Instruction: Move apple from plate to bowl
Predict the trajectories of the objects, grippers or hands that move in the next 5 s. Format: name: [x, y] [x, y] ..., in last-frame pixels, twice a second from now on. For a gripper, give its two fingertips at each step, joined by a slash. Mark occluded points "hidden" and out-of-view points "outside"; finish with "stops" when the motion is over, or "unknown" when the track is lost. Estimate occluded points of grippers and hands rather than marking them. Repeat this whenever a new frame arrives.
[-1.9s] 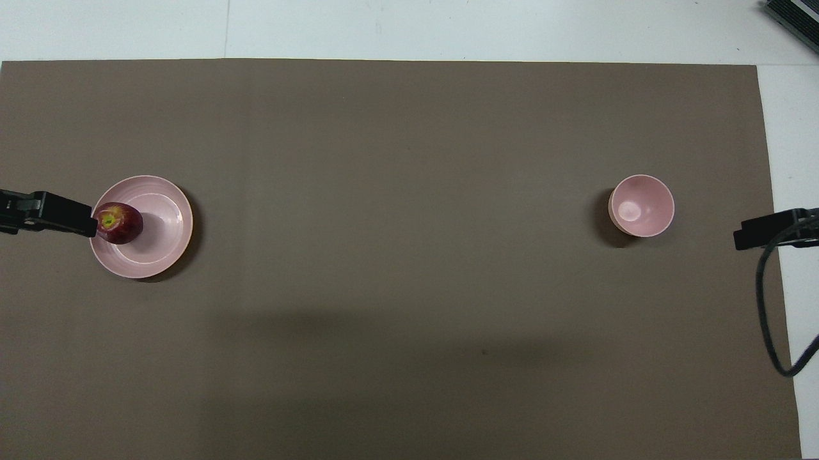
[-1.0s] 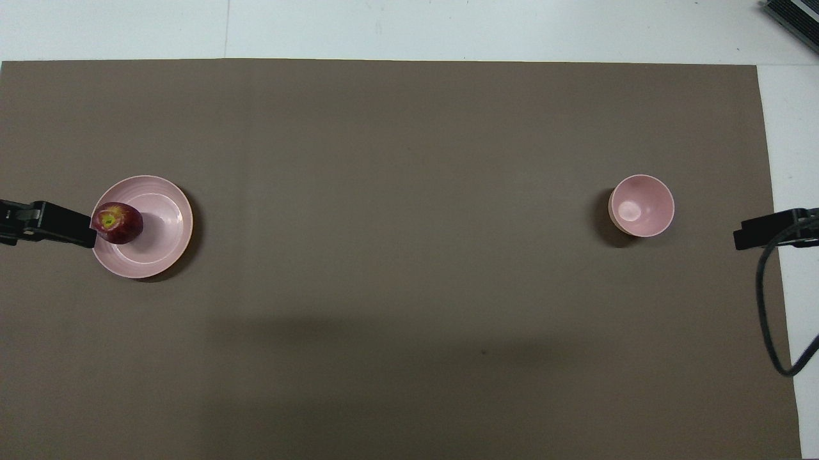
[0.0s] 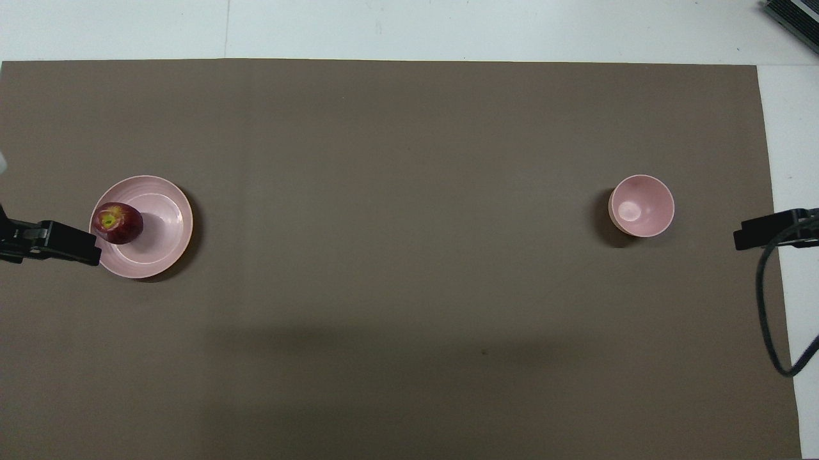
dark red apple: [119, 222] [119, 222] [119, 222] [119, 222] [119, 222] [119, 222] [119, 222] [119, 222] [119, 222] [124, 222] [87, 206]
robot's left gripper: [92, 256]/[19, 255] [94, 256]/[22, 254] [73, 240]/[8, 236] [95, 226]/[39, 220] [133, 219]/[85, 209] [119, 219]/[71, 210] [119, 220]/[72, 210] [115, 216]/[68, 204] [128, 215]/[82, 204] [150, 228]/[109, 219] [123, 214]/[83, 209]
robot's right gripper: outside/[747, 238] outside/[747, 238] outside/[747, 238] outside/[747, 238] outside/[747, 238] outside/[747, 238] outside/[746, 239] [816, 247]/[737, 253] [782, 226]/[709, 231] [757, 220]/[689, 225] [718, 221]/[656, 226]

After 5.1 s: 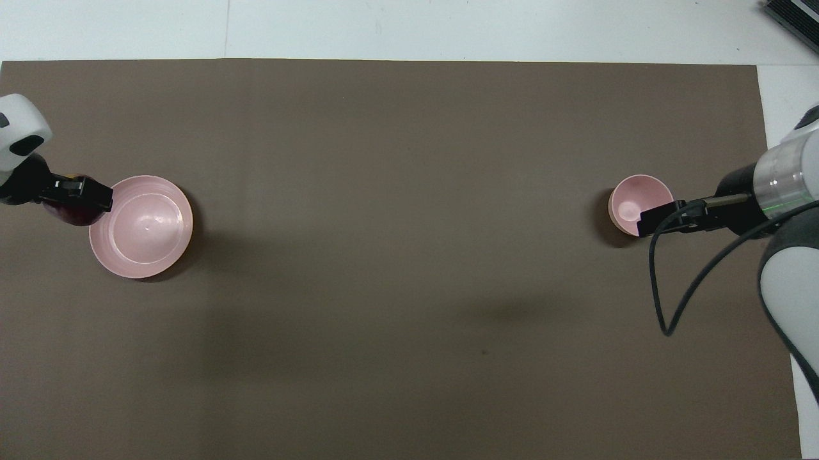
dark red apple: [76, 201] [169, 205] [256, 211] [327, 218] [374, 230] [390, 250] [396, 237] [405, 227] [418, 237] [431, 250] [429, 250]
robot's left gripper: [108, 205]/[64, 203] [203, 201]/[160, 215] [287, 195]/[256, 230] [356, 200]/[335, 246] [396, 207]/[382, 258] [412, 232]/[397, 282] [418, 214]/[409, 265] [426, 204]/[421, 255] [437, 214]/[431, 265] [451, 226]/[444, 278] [448, 225]/[441, 278]
robot's right gripper: [707, 222]/[646, 227] [617, 232]/[571, 229] [565, 247]/[532, 230] [496, 235]/[476, 199] [448, 241]/[427, 200] [442, 243]/[426, 207] [432, 258]/[415, 223] stops

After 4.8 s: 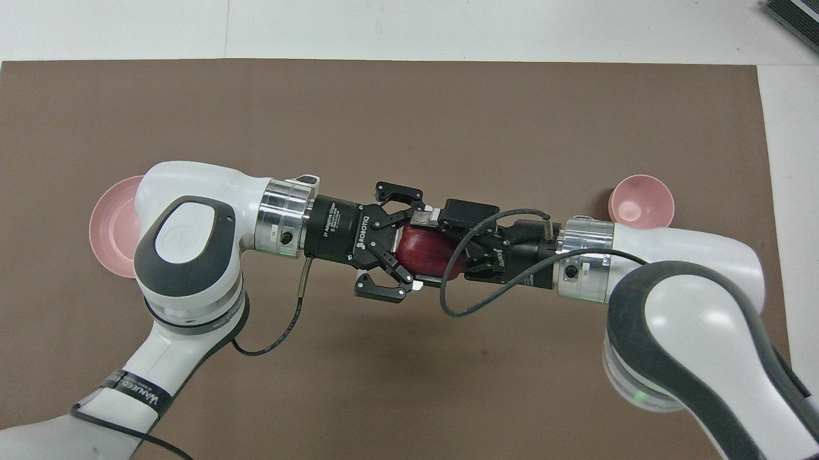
dark red apple: [430, 250] [428, 250] [426, 250] [427, 252] [484, 259] [599, 289] [681, 303] [724, 298] [683, 243] [653, 209] [641, 200]
robot's left gripper: [450, 226]/[443, 279] [448, 224]/[440, 277] [448, 224]/[440, 277] [441, 223]/[430, 288] [416, 237]/[396, 296] [386, 255]/[348, 296] [351, 253]/[302, 284] [326, 234]/[276, 260] [261, 195]/[209, 218] [168, 183]/[108, 185] [99, 185]/[28, 184]
robot's right gripper: [432, 253]/[415, 218] [425, 261]/[408, 226] [422, 258]/[406, 229] [422, 263]/[405, 234] [471, 264]/[451, 240] [594, 295]/[566, 281] [715, 320]/[684, 310] [737, 304]/[692, 301] [689, 243]/[645, 247] [687, 199]/[644, 208] [672, 188]/[632, 198]

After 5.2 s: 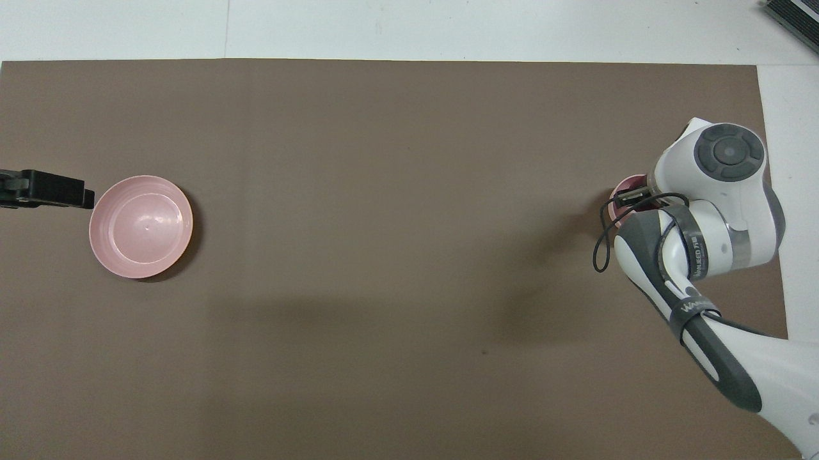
robot's left gripper: [86, 199]/[14, 199] [66, 236]/outside [63, 239]/outside [63, 239]/outside [63, 239]/outside [63, 239]/outside [63, 239]/outside [63, 239]/outside [63, 239]/outside [76, 240]/[1, 240] [51, 240]/outside
robot's right gripper: [671, 189]/[630, 199] [665, 195]/[626, 204] [661, 197]/[623, 206] [665, 194]/[618, 206] [682, 191]/[631, 199] [720, 207]/[659, 212] [770, 228]/[702, 229] [800, 232]/[726, 232] [804, 241]/[731, 244] stops

